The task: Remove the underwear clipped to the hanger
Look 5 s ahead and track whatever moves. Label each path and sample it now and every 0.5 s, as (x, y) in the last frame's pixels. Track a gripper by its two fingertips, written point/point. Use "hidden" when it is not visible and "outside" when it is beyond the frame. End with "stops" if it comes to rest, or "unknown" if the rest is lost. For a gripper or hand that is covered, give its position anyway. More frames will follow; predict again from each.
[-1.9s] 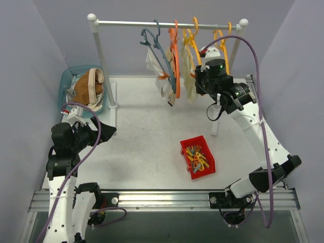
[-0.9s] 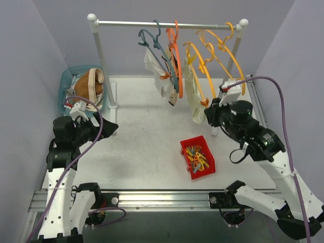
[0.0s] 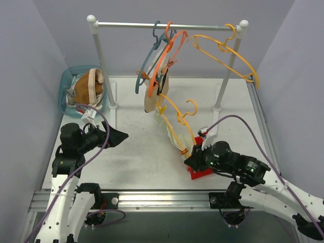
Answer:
yellow plastic hanger: (178, 123) (177, 123) (197, 107) (192, 124) (171, 140) (164, 137) (161, 136) (164, 132) (163, 131) (162, 132) (161, 132)
pale yellow underwear: (173, 134) (167, 131) (185, 114) (176, 131) (167, 146) (162, 146) (158, 145) (160, 141) (161, 142) stops
yellow clothespin: (161, 109) (168, 109) (187, 91) (180, 111) (163, 131) (155, 128) hidden (152, 125) (153, 125) hidden hidden
orange clothespin: (184, 152) (178, 156) (189, 145) (188, 160) (175, 172) (167, 170) (164, 169) (167, 167) stops
robot's left gripper: (118, 135)/(128, 134) (125, 137)/(135, 135) (124, 134)/(135, 132) (124, 133)/(134, 131) (127, 134)/(137, 131) (139, 136)/(152, 134) (139, 124)/(154, 122) (136, 129)/(146, 128) (133, 130)/(148, 127) (143, 125)/(157, 122) (145, 124)/(156, 121)
robot's right gripper: (185, 162)/(187, 161) (179, 166)/(181, 165) (187, 152)/(189, 152) (185, 168)/(187, 168) (177, 181)/(180, 180) (168, 178)/(170, 177) (167, 178)/(169, 177) (171, 175)/(173, 174) stops

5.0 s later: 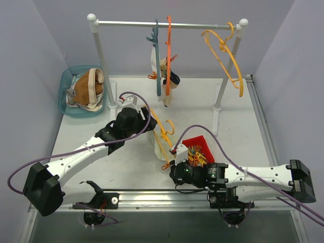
yellow plastic hanger: (160, 132) (160, 132) (159, 134) (158, 134) (157, 133) (156, 131) (158, 129) (160, 125) (162, 122) (163, 121) (168, 121)
pale yellow underwear: (162, 144) (158, 148) (158, 149) (159, 149) (160, 149) (162, 149) (162, 149) (163, 148) (164, 148) (163, 149) (162, 151)
yellow clothespin: hidden hidden (147, 130) (145, 150) (144, 162) stops
orange clothespin: (166, 166) (166, 166) (167, 167) (165, 166) (162, 166) (160, 164) (161, 161) (163, 159) (164, 157) hidden (158, 151)
robot's left gripper: (145, 124)/(156, 121) (148, 123)/(153, 122) (144, 125)/(149, 124) (136, 136)/(143, 134) (139, 141)/(152, 138) (145, 148)/(158, 146) (153, 153)/(166, 152) (150, 152)/(162, 149) (159, 155)/(169, 152) (166, 155)/(168, 155) (151, 150)/(158, 150)
robot's right gripper: (170, 175)/(173, 173) (171, 174)/(173, 173) (172, 174)/(174, 173) (172, 174)/(174, 173) (168, 174)/(170, 172) (166, 171)/(168, 170) (166, 168)/(168, 167) (167, 165)/(169, 164) (167, 164)/(169, 163) (167, 162)/(169, 161) (169, 165)/(171, 164)

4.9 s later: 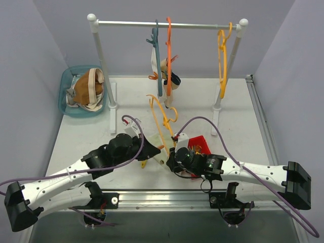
yellow plastic hanger: (164, 121) (183, 118) (200, 115) (205, 119) (213, 121) (200, 116) (188, 108) (199, 105) (205, 101) (206, 83) (203, 64)
orange clothespin: (159, 148) (152, 164) (145, 177) stops
robot's left gripper: (158, 150)/(159, 150) (124, 148)/(139, 145) (120, 143)/(136, 141) (121, 145)/(136, 142) (121, 146)/(136, 144) stops
robot's right gripper: (167, 163)/(170, 162) (181, 173)/(183, 172) (199, 159)/(201, 159) (205, 166)/(207, 165) (209, 166)/(211, 166) (203, 162)/(206, 161) (193, 152)/(195, 151) (198, 151)/(200, 151) (201, 158)/(203, 157) (198, 135)/(201, 135) (200, 108)/(203, 108)

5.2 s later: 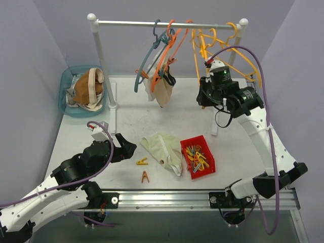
yellow plastic hanger: (202, 59) (204, 50) (205, 53) (205, 55) (201, 52) (201, 54) (204, 56) (208, 56) (208, 55) (210, 53) (209, 52)
pale yellow underwear: (164, 152) (164, 152) (164, 152) (164, 152) (164, 153) (168, 153) (175, 149) (134, 115) (92, 104) (86, 88) (86, 94)
robot's left gripper: (120, 148)/(135, 145) (119, 148)/(134, 145) (119, 148)/(133, 145) (122, 148)/(137, 145) (144, 145)/(159, 147) (155, 149)/(169, 156) (167, 145)/(167, 145) (129, 115)/(129, 115) (82, 99)/(82, 99) (66, 89)/(78, 78) (70, 98)/(83, 87)
robot's right gripper: (198, 99)/(201, 99) (199, 87)/(202, 87) (193, 96)/(205, 96) (180, 152)/(197, 145) (179, 159)/(197, 153) (184, 159)/(202, 154) (185, 159)/(203, 154) (184, 160)/(202, 155) (178, 162)/(195, 156) (163, 170)/(178, 162) (140, 167)/(152, 153)

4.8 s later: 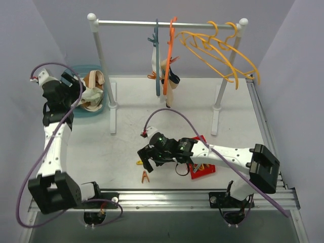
yellow plastic hanger: (209, 52) (209, 53) (210, 54) (210, 55) (208, 56) (207, 56) (205, 55) (202, 55) stops
yellow clothespin: (142, 162) (142, 162) (140, 163) hidden hidden hidden hidden hidden hidden hidden (195, 160)
robot's left gripper: (69, 94)/(81, 83) (81, 115)/(94, 106) (84, 119)/(97, 111) (87, 120)/(99, 112) (93, 121)/(105, 113) (97, 121)/(109, 115) (98, 122)/(110, 116) (98, 123)/(110, 117) (98, 124)/(110, 118) (98, 125)/(110, 119) (102, 127)/(113, 121)
robot's right gripper: (145, 167)/(159, 155) (140, 170)/(148, 154) (138, 171)/(145, 156) (150, 164)/(152, 161) (177, 153)/(181, 151) (193, 153)/(206, 150) (155, 166)/(170, 158) (137, 172)/(151, 165) (142, 178)/(151, 174) (150, 176)/(153, 174) (185, 150)/(190, 150)

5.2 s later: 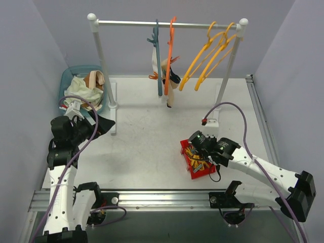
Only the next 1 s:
robot's right gripper: (200, 149)/(205, 149) (196, 146)/(217, 146) (209, 141)/(229, 141)

